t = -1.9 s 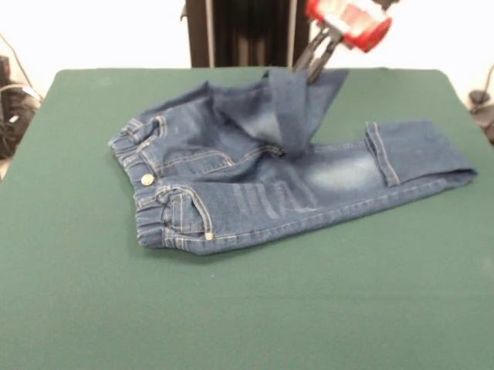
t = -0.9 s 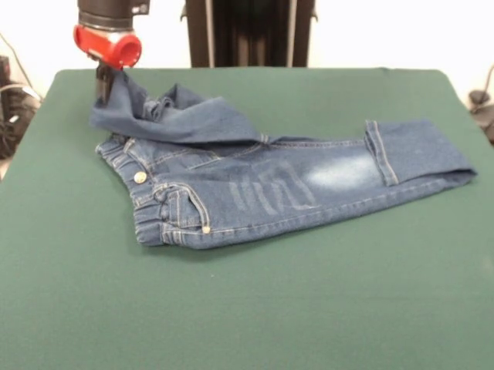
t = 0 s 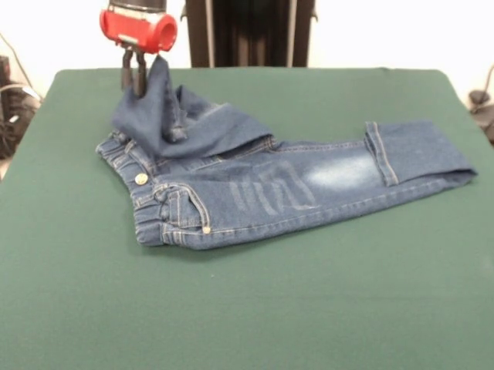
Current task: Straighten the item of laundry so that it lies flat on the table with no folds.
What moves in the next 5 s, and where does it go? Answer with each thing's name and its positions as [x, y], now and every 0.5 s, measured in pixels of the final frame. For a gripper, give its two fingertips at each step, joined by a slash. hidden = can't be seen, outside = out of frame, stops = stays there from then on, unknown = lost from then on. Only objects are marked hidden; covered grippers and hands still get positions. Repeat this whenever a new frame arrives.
black two-finger gripper: [127, 91]/[140, 97] [124, 81]/[155, 91] [118, 45]/[149, 53] [130, 11]/[161, 20] [216, 39]/[249, 48] [185, 69]/[216, 80] [164, 98]/[195, 109] [159, 109]/[189, 119] [145, 104]/[175, 115] [100, 89]/[124, 101] [61, 66]/[82, 80]

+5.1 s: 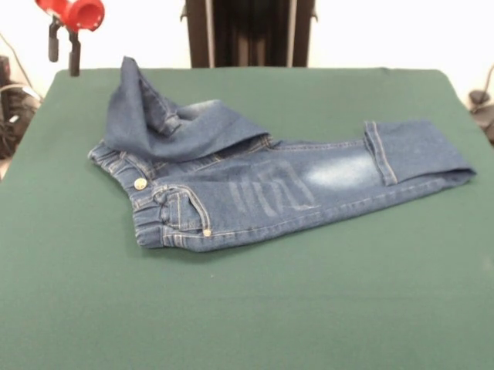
black two-finger gripper: [53, 62]/[74, 76] [64, 62]/[90, 76] [86, 65]/[116, 77] [120, 73]/[152, 86] [156, 87]/[189, 98] [164, 96]/[195, 108] [149, 96]/[178, 109] [130, 89]/[157, 102] [113, 76]/[141, 90] [128, 81]/[158, 94] [135, 85]/[166, 100]

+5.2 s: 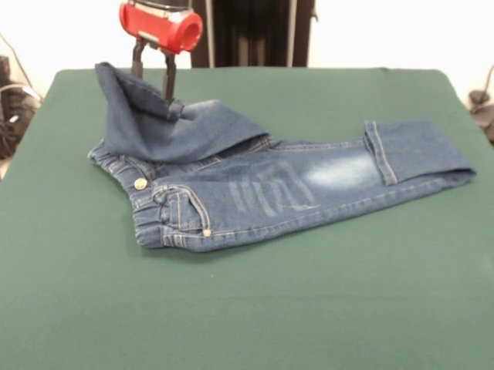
blue jeans: [249, 169] [248, 170] [248, 170] [250, 171] [251, 171] [249, 171] [243, 166] [240, 160] [241, 160] [243, 160] [245, 160]
black two-finger gripper: [136, 86]/[167, 101] [124, 91]/[155, 107] [121, 101]/[153, 117] [139, 131]/[159, 141] [149, 141]/[158, 145] [132, 118]/[141, 122] [91, 53]/[99, 57] [60, 0]/[67, 2] outside outside outside

